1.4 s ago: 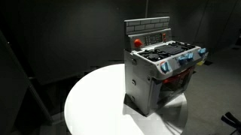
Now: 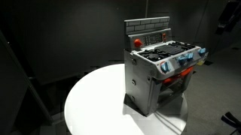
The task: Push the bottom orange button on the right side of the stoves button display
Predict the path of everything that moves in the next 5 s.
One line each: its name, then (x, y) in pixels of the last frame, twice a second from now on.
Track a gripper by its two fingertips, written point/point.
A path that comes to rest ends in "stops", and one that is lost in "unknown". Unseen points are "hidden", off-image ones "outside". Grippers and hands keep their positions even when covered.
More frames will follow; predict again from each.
black robot gripper: (218, 34)/(229, 32) (200, 32)/(211, 31) (185, 32)/(197, 31) (179, 33)/(191, 32) (176, 33)/(188, 33) (172, 36)/(184, 35) (169, 38)/(181, 37) (167, 39)/(179, 38) (167, 40)/(179, 39) (167, 41)/(179, 40) (177, 36)/(189, 36)

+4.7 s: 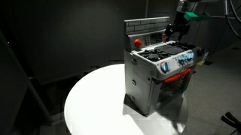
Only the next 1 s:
black robot gripper: (167, 41)/(179, 41) (182, 34)/(193, 34) (194, 28)/(206, 28)

